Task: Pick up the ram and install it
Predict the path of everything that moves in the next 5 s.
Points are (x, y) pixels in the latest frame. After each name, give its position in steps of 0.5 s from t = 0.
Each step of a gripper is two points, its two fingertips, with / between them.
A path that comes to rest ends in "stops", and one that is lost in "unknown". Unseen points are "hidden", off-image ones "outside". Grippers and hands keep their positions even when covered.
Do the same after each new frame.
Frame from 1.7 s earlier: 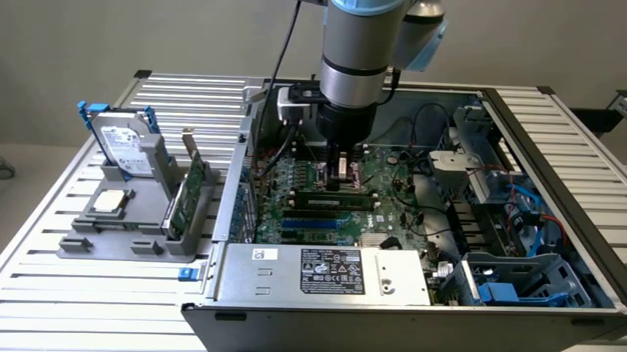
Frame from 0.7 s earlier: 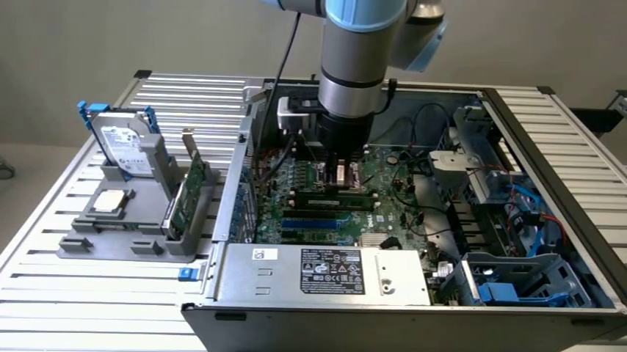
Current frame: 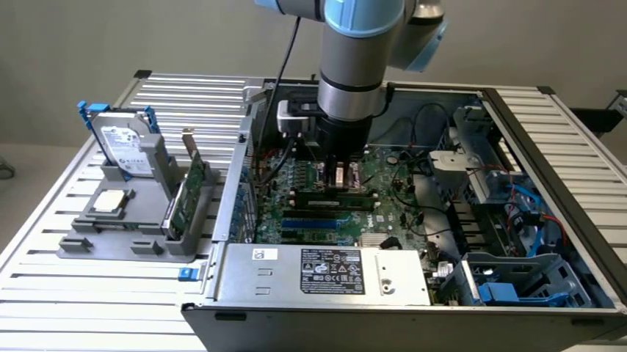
gripper: (330, 195)/(330, 195) (329, 197)/(329, 197) (329, 193)/(329, 193) (332, 187)/(332, 188) (341, 186)/(341, 186) stops

